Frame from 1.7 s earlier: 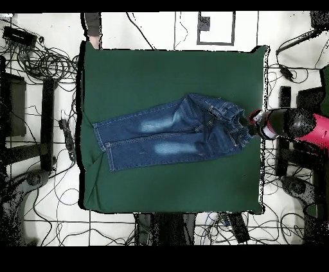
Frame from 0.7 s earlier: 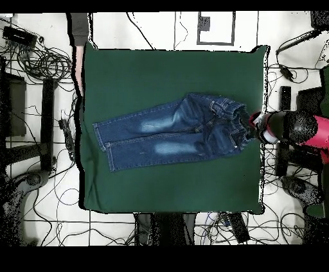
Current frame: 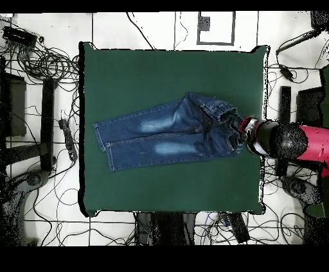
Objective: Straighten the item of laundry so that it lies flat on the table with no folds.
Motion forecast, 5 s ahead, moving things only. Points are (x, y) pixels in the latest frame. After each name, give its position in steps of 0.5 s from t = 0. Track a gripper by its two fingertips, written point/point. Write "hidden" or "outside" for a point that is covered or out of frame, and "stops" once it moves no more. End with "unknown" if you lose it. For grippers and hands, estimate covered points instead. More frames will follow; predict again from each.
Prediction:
gripper: (251, 127)/(251, 127) (248, 130)/(248, 130) (241, 129)/(249, 134) (242, 128)/(250, 133) (250, 125)/(259, 131) (268, 120)/(279, 127) (250, 125)/(262, 132) (222, 133)/(234, 138) (210, 140)/(221, 144) (195, 146)/(206, 149) (184, 151)/(195, 154)

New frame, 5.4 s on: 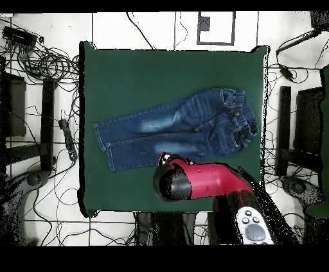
gripper: (172, 155)/(182, 159) (152, 158)/(162, 162) (140, 160)/(149, 165) (147, 163)/(147, 163) (150, 159)/(150, 159) (139, 164)/(139, 164) (139, 165)/(139, 165) (138, 164)/(138, 164) (128, 159)/(128, 159) (130, 150)/(130, 150) (139, 145)/(139, 145)

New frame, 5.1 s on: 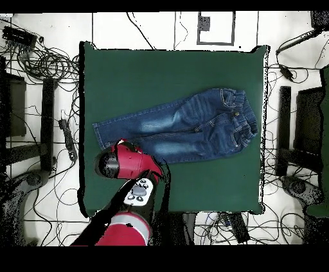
gripper: (140, 145)/(140, 145) (140, 144)/(140, 144) (140, 145)/(140, 145) (138, 147)/(138, 147) (135, 148)/(135, 148) (130, 153)/(130, 153) (125, 157)/(125, 157) (124, 160)/(124, 160) (122, 167)/(122, 167) (123, 172)/(123, 172) (128, 172)/(128, 172)

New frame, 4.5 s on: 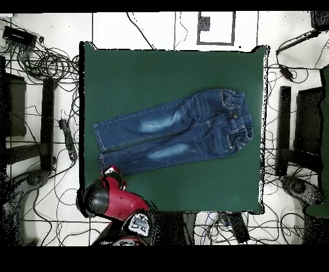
gripper: (124, 172)/(124, 172) (129, 173)/(129, 173) (133, 176)/(133, 176) (133, 177)/(133, 177) (133, 177)/(133, 177) (137, 175)/(137, 175) (145, 176)/(145, 176) (150, 161)/(150, 161) (157, 141)/(157, 141) (153, 135)/(153, 135) (141, 139)/(141, 139)

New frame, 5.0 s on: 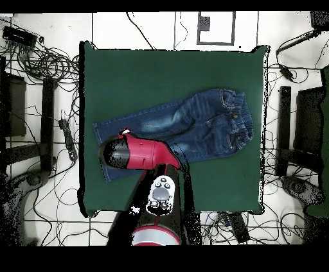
gripper: (140, 140)/(140, 140) (141, 143)/(141, 143) (136, 145)/(136, 145) (123, 145)/(123, 145) (120, 141)/(120, 141) (125, 140)/(125, 140) (129, 138)/(129, 138) (131, 137)/(131, 137) (133, 133)/(133, 133) (123, 133)/(123, 133) (113, 134)/(113, 134)

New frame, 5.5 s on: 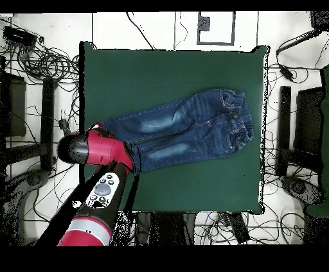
gripper: (115, 132)/(115, 132) (114, 131)/(114, 131) (112, 127)/(112, 127) (118, 127)/(118, 127) (118, 126)/(118, 126) (117, 126)/(117, 126) stops

